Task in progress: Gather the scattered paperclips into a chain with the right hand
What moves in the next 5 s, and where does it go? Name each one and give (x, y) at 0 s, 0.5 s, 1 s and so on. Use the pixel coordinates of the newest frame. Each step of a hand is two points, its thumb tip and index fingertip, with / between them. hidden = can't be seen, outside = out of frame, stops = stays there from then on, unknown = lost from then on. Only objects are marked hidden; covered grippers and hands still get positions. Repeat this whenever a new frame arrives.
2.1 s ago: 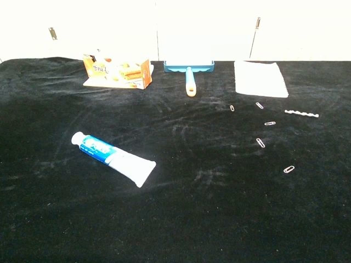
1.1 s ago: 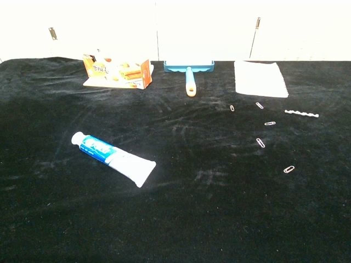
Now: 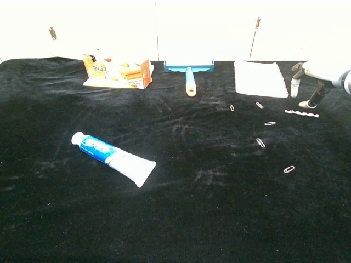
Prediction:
silver magnetic bead stick: (302, 113) (302, 113) (302, 113) (302, 114) (303, 114) (302, 110) (300, 101) (284, 95) (263, 93) (253, 97) (245, 96)
metal paperclip: (259, 105) (259, 105) (259, 105) (259, 105) (259, 105) (259, 105) (259, 105) (259, 105) (259, 105) (259, 104) (250, 101)
white and black robot hand: (299, 105)/(293, 96) (294, 113)/(290, 105) (291, 116)/(288, 109) (292, 116)/(289, 110) (291, 115)/(290, 111) (291, 109)/(290, 106) (291, 98)/(289, 95) (278, 92)/(275, 88) (259, 91)/(256, 86) (248, 95)/(246, 90) (240, 92)/(238, 88)

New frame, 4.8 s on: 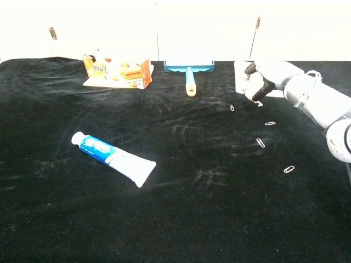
silver magnetic bead stick: (252, 98) (230, 92) (228, 95) (230, 95) (246, 93) (268, 100) (269, 112) (265, 111) (265, 110) (262, 127) (260, 135)
metal paperclip: (258, 103) (234, 98) (231, 101) (233, 100) (248, 98) (269, 106) (269, 117) (265, 116) (263, 116) (260, 132) (258, 139)
metal paperclip: (232, 108) (232, 108) (232, 108) (235, 105) (251, 103) (273, 111) (273, 122) (269, 122) (267, 121) (264, 138) (263, 144)
metal paperclip: (270, 123) (270, 123) (270, 123) (270, 123) (270, 123) (270, 123) (270, 123) (266, 121) (263, 119) (259, 135) (258, 142)
white and black robot hand: (247, 95)/(245, 90) (226, 86)/(225, 82) (223, 90)/(222, 85) (225, 89)/(224, 84) (242, 87)/(241, 82) (265, 96)/(263, 90) (265, 107)/(264, 101) (262, 106)/(261, 101) (262, 104)/(260, 98) (259, 121)/(257, 115) (258, 129)/(256, 124)

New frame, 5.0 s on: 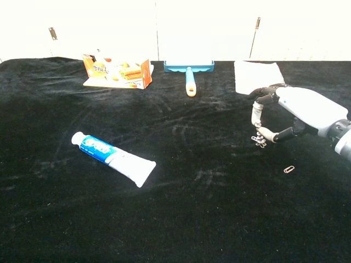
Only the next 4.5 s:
silver magnetic bead stick: (260, 135) (266, 135) (270, 132) (275, 120) (302, 115) hidden hidden hidden hidden hidden
metal paperclip: (258, 139) (265, 141) (267, 140) (271, 130) (295, 124) hidden hidden hidden hidden hidden
metal paperclip: (263, 144) (268, 146) (271, 144) (275, 134) (300, 129) hidden hidden hidden hidden hidden
metal paperclip: (258, 142) (264, 144) (266, 142) (270, 132) (294, 127) hidden hidden hidden hidden hidden
metal paperclip: (261, 143) (261, 144) (262, 143) (265, 132) (288, 128) hidden hidden hidden hidden hidden
white and black robot hand: (258, 129)/(256, 124) (264, 130)/(262, 125) (269, 128)/(267, 122) (275, 116)/(273, 110) (304, 111)/(301, 104) outside outside outside outside outside

